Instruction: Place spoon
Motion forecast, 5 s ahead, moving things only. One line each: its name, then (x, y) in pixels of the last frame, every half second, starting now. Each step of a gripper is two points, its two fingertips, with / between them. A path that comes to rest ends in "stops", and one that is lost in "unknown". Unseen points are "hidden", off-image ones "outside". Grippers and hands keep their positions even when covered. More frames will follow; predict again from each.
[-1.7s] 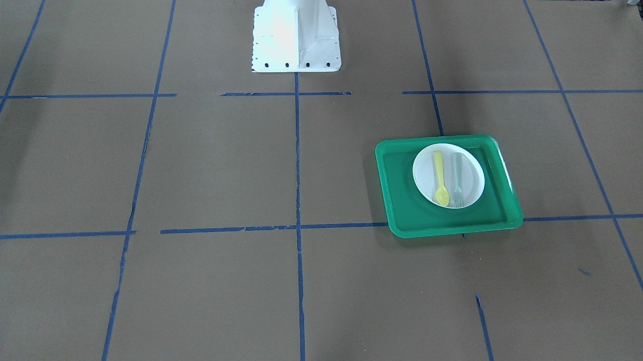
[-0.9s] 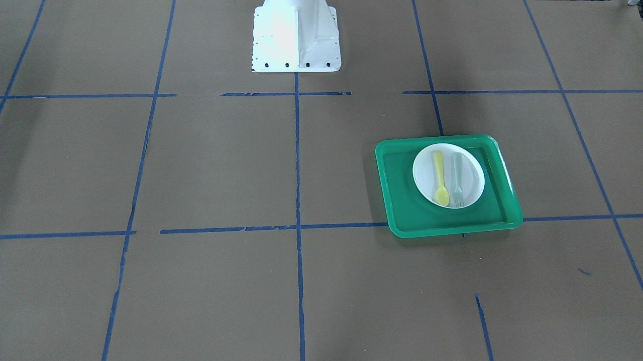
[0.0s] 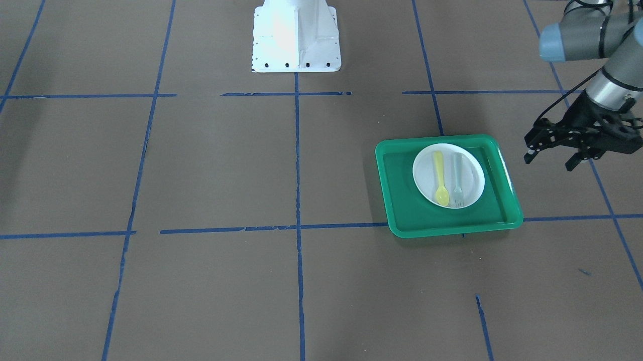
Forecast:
robot's left gripper: (569, 169)/(530, 162) (486, 172)/(451, 168) (461, 175)/(430, 172) (453, 179)/(431, 177) (453, 181)/(432, 180) (446, 180)/(429, 179) (445, 180)/(429, 178) (446, 179)/(431, 177) (443, 179)/(436, 178) (449, 182)/(443, 181) (452, 187)/(446, 186)

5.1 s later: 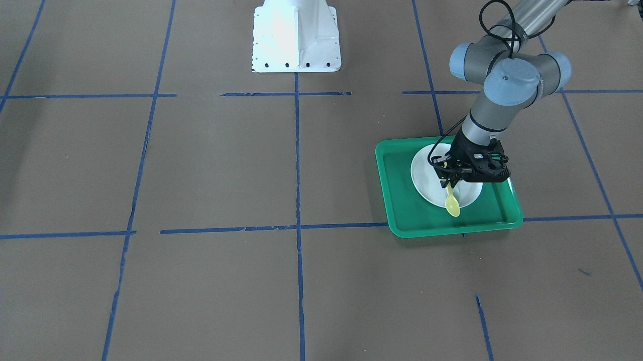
yellow plastic spoon: (450, 189) (429, 190) (412, 191) (407, 191) (401, 191) stops
robot's left gripper: (451, 187)/(445, 187) (429, 189)/(422, 189) (407, 188)/(401, 188) (410, 184)/(392, 186) (423, 181)/(389, 183) (497, 179)/(456, 176) outside/(611, 152) outside outside stops

